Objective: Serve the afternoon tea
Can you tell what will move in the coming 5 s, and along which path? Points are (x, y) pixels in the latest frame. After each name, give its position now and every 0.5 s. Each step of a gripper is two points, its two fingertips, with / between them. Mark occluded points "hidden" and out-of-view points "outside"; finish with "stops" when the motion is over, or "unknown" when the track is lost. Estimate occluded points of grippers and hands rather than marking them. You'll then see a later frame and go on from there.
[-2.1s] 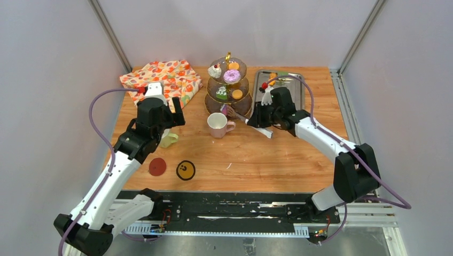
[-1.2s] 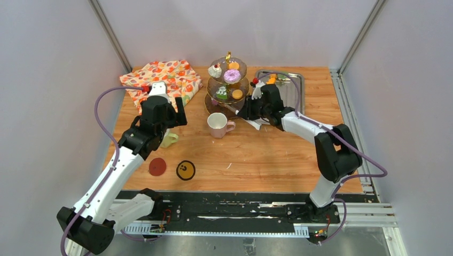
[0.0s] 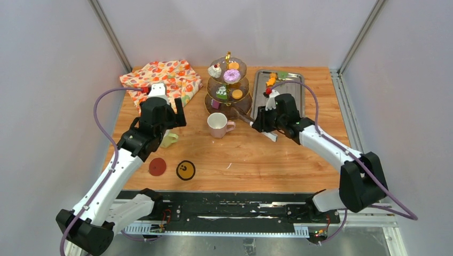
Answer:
metal serving tongs: (255, 124) (285, 113) (292, 92) (291, 86) (292, 99) (296, 103) (299, 93) (300, 90) (299, 93) (297, 96) (291, 104)
green macaron: (282, 76) (282, 76) (282, 76) (282, 76) (281, 80) (280, 83) (280, 83) (280, 83) (281, 82) (281, 82) (275, 87)
robot's left gripper: (161, 115)/(183, 113) (160, 115)/(182, 113) (159, 113)/(181, 111) (156, 111)/(178, 109) stops
robot's right gripper: (253, 125)/(258, 124) (288, 116)/(293, 117) (295, 92)/(301, 93) (290, 82)/(295, 83) (289, 102)/(293, 104) (296, 107)/(302, 108) (295, 91)/(301, 92) (298, 92)/(305, 93) (297, 95)/(303, 95) (297, 96)/(299, 96) (296, 105)/(298, 106)

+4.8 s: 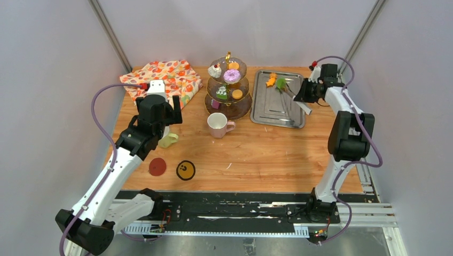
metal serving tongs: (296, 98) (282, 114) (263, 122) (249, 125) (253, 123) (272, 117) (283, 100) (279, 88) (276, 88) (282, 90) (288, 91)
green macaron: (280, 83) (264, 93) (244, 103) (230, 108) stops
orange fish-shaped pastry: (270, 82) (270, 82) (270, 82) (270, 82) (270, 82) (270, 82) (270, 82) (270, 83) (270, 84) (275, 86) (281, 89)
robot's right gripper: (296, 100)/(298, 100) (282, 114)/(284, 115) (259, 123)/(261, 123) (246, 126)/(249, 125) (246, 125)/(252, 123) (266, 117)/(273, 115) (282, 100)/(289, 100) (278, 88)/(286, 89) (275, 90)/(282, 91) (279, 93)/(284, 94) (286, 94)/(294, 95)

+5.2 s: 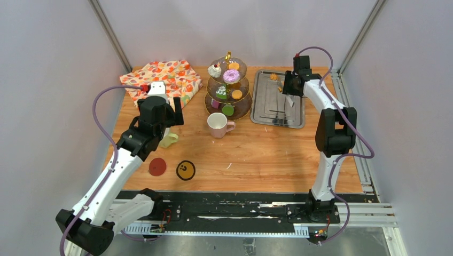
metal serving tongs: (288, 91) (289, 93) (291, 88) (288, 102) (275, 104) (262, 109) (254, 112) (256, 111) (256, 111) (262, 111) (273, 106)
orange fish-shaped pastry: (282, 90) (282, 90) (277, 101) (275, 107) (259, 101) (245, 101) (238, 106) (239, 107) (237, 110) stops
robot's right gripper: (285, 93)/(293, 94) (287, 94)/(293, 95) (289, 89)/(295, 90) (287, 102)/(293, 102) (276, 102)/(281, 102) (258, 106)/(263, 106) (250, 111)/(255, 111) (254, 107)/(260, 107) (251, 111)/(257, 110) (252, 110)/(258, 110) (275, 105)/(281, 105)

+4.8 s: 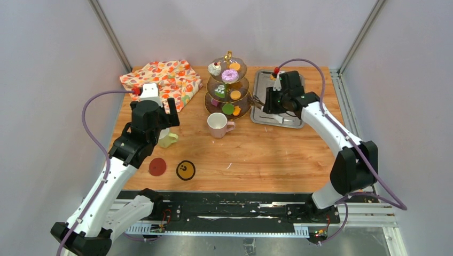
metal serving tongs: (268, 110) (283, 98) (280, 91) (277, 90) (278, 89) (277, 93) (276, 100) (263, 106) (257, 109) stops
small round orange cookie: (273, 76) (273, 76) hidden hidden hidden hidden (266, 100) (252, 97) (244, 102) (243, 105) (243, 105)
robot's right gripper: (264, 110)/(270, 109) (282, 98)/(290, 97) (277, 90)/(285, 90) (275, 90)/(282, 90) (276, 90)/(282, 90) (278, 91)/(285, 91) (274, 100)/(281, 100) (257, 105)/(264, 104) (254, 109)/(260, 107) stops

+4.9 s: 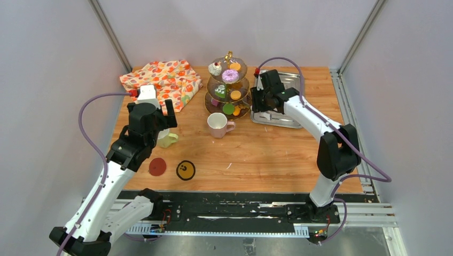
metal serving tongs: (256, 110) (267, 103) (317, 121) (318, 133) (315, 140) stops
robot's left gripper: (148, 114)/(172, 111) (147, 114)/(171, 112) (147, 115)/(170, 112) (148, 116)/(172, 113) (154, 121)/(177, 120) (156, 136)/(179, 135) (150, 146)/(172, 141) (164, 155)/(182, 144) (169, 150)/(181, 137) (171, 141)/(175, 136) (163, 148)/(164, 146)
robot's right gripper: (253, 109)/(260, 107) (263, 105)/(268, 104) (314, 119)/(319, 120) (317, 133)/(321, 135) (310, 133)/(324, 140) (270, 116)/(286, 117) (237, 149)/(251, 143) (238, 149)/(253, 142) (240, 151)/(255, 144) stops

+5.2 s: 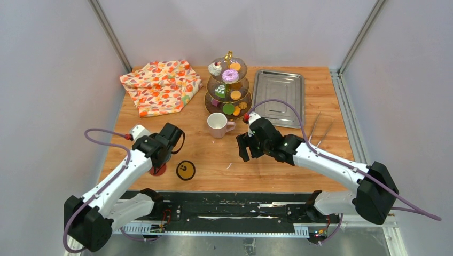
robot's left gripper: (157, 156)/(159, 154) (156, 168)/(159, 165) (158, 170)/(160, 168) (160, 171)/(162, 169) (163, 171)/(165, 169) (163, 176)/(169, 169) (164, 172)/(168, 169) (162, 175)/(164, 172) (161, 175)/(164, 172) (159, 172)/(167, 164) (160, 153)/(176, 144)
robot's right gripper: (240, 154)/(255, 146) (241, 155)/(256, 148) (242, 157)/(256, 149) (242, 157)/(257, 150) (242, 156)/(257, 149) (243, 156)/(257, 149) (243, 156)/(257, 149) (243, 157)/(258, 150) (244, 157)/(258, 150) (246, 158)/(260, 150) (246, 147)/(262, 137)

